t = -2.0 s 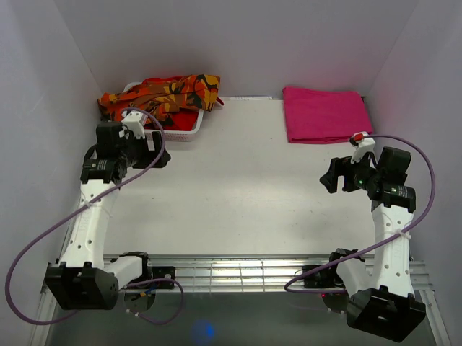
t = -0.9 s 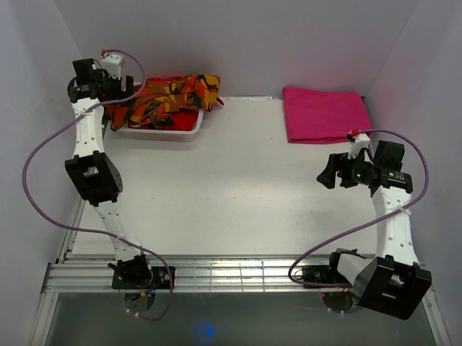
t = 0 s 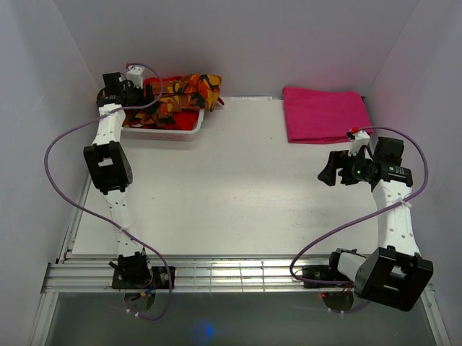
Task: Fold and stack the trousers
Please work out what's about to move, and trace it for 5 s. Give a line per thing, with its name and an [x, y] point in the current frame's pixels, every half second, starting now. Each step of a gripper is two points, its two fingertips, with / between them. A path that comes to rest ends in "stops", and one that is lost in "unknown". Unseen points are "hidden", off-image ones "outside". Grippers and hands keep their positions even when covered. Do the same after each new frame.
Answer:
orange camouflage trousers: [167, 98] [180, 98] [196, 99] [213, 99] [222, 106] [236, 112] [266, 141] [241, 192] [239, 206] [234, 215] [232, 217]
robot's left gripper: [147, 103]/[159, 106] [153, 97]/[153, 97] [147, 39]/[147, 39] [170, 34]/[170, 34] [198, 45]/[198, 45] [199, 43]/[199, 43] [195, 83]/[195, 83] [186, 146]/[186, 146] [173, 190]/[173, 190] [156, 191]/[164, 207] [148, 169]/[161, 181]
robot's right gripper: [318, 176]/[338, 173] [319, 175]/[338, 172] [318, 173]/[336, 169] [317, 158]/[335, 151] [270, 156]/[280, 141] [267, 130]/[267, 130] [344, 97]/[345, 97] [327, 127]/[328, 126] [270, 230]/[270, 221] [264, 186]/[269, 165] [256, 168]/[268, 156]

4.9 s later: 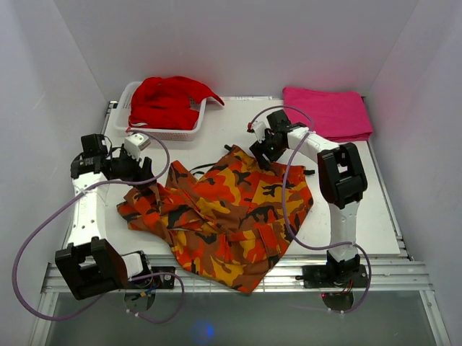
orange camouflage trousers: [228, 216] [252, 218] [253, 223] [250, 224] [250, 224] [252, 222] [256, 210] [264, 207] [267, 205] stops
robot's left gripper: [144, 171]/[157, 180] [144, 166]/[157, 174] [183, 144]/[194, 154] [201, 146]/[208, 160] [201, 165]/[202, 174] [184, 151]/[184, 151] [108, 152]/[108, 152] [94, 137]/[94, 137] [104, 166]/[114, 156] [99, 160]/[114, 164] [114, 176]/[124, 184]
robot's right gripper: [260, 168]/[270, 159] [314, 179]/[315, 179] [318, 180]/[329, 172] [296, 176]/[307, 163] [300, 176]/[305, 169] [317, 173]/[317, 172] [345, 175]/[346, 175] [350, 174]/[350, 174] [351, 171]/[351, 170] stops

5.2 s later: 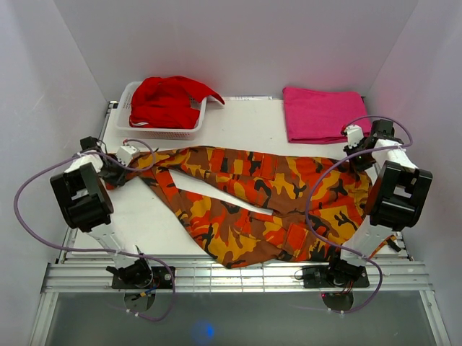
orange camouflage trousers: [269, 203] [253, 200] [253, 194] [254, 190] [254, 190] [254, 190] [256, 191] [255, 192] [253, 193] stops
robot's left gripper: [124, 183]/[124, 183] [89, 154]/[89, 154] [106, 138]/[107, 138] [111, 144]/[126, 151] [127, 169]/[140, 168] [126, 168]/[139, 165] [123, 160]/[134, 157] [121, 155]/[135, 152] [131, 143]/[144, 155] [148, 184]/[150, 199] [142, 194]/[143, 201]
robot's right gripper: [352, 170]/[352, 170] [354, 168]/[355, 167] [344, 156]/[345, 156] [318, 152]/[331, 143] [208, 191]/[212, 180] [177, 211]/[184, 201] [191, 220]/[191, 220] [203, 249]/[203, 248] [225, 186]/[227, 176] [309, 213]/[314, 202] [313, 210]/[316, 204]

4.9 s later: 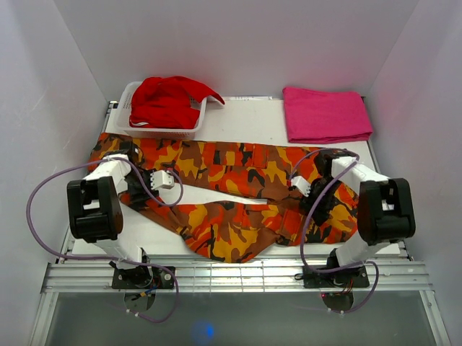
orange camouflage trousers: [250, 193] [249, 193] [249, 192] [249, 190] [245, 185] [243, 183] [243, 183] [242, 183] [242, 183] [244, 181] [250, 177]
robot's left gripper: [143, 190]/[143, 203] [141, 195]/[141, 195] [141, 188]/[141, 188] [139, 188]/[139, 188] [136, 182]/[136, 182] [133, 185]/[137, 190] [131, 182]/[134, 189] [132, 177]/[132, 189] [134, 176]/[133, 188] [135, 183]/[135, 188] [127, 159]/[127, 159]
robot's right gripper: [317, 225]/[321, 216] [310, 178]/[313, 172] [335, 214]/[340, 204] [336, 235]/[342, 220] [339, 197]/[339, 197] [338, 187]/[338, 186] [338, 183]/[338, 182] [339, 183]/[339, 183] [338, 183]/[338, 183] [339, 184]/[339, 184] [344, 191]/[344, 190]

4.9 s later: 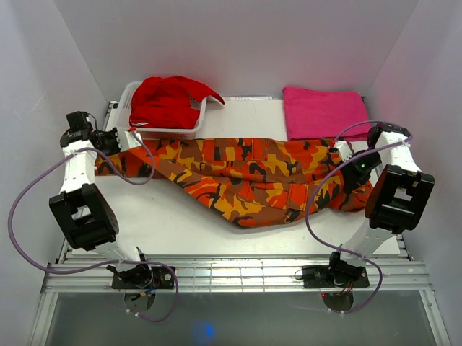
orange camouflage trousers: [251, 177] [246, 172] [233, 185] [232, 186] [231, 188] [231, 188] [232, 187] [237, 180] [241, 173] [242, 180] [236, 191]
robot's left gripper: [120, 146]/[120, 146] [94, 139]/[94, 139] [92, 218]/[92, 218] [83, 192]/[91, 205] [110, 176]/[117, 187] [113, 167]/[121, 176] [119, 172]/[124, 178] [121, 172]/[121, 172] [105, 104]/[105, 104] [86, 171]/[86, 171] [91, 219]/[91, 219]
robot's right gripper: [346, 192]/[346, 192] [344, 195]/[344, 195] [330, 206]/[330, 206] [329, 209]/[329, 209] [336, 218]/[336, 217] [337, 216]/[337, 215] [337, 216]/[337, 216] [337, 216]/[337, 216] [333, 198]/[333, 198] [328, 233]/[328, 232] [332, 243]/[334, 234]

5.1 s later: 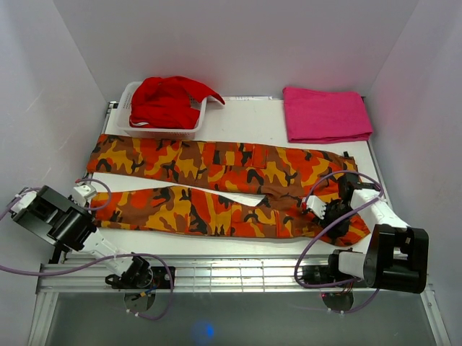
robot's left gripper: [93, 220]/[93, 220] [77, 188]/[87, 200] [108, 201]/[116, 206] [112, 215]/[121, 218] [107, 220]/[115, 223] [96, 220]/[108, 226] [103, 166]/[121, 175] [123, 161]/[139, 165] [131, 169]/[147, 176] [128, 162]/[147, 173] [111, 123]/[129, 128]
robot's right gripper: [331, 239]/[332, 236] [320, 203]/[323, 192] [272, 204]/[273, 195] [265, 209]/[264, 200] [270, 191]/[270, 191] [276, 198]/[277, 184] [305, 182]/[314, 170] [328, 196]/[337, 188] [343, 196]/[352, 190] [351, 161]/[371, 148] [352, 134]/[367, 119]

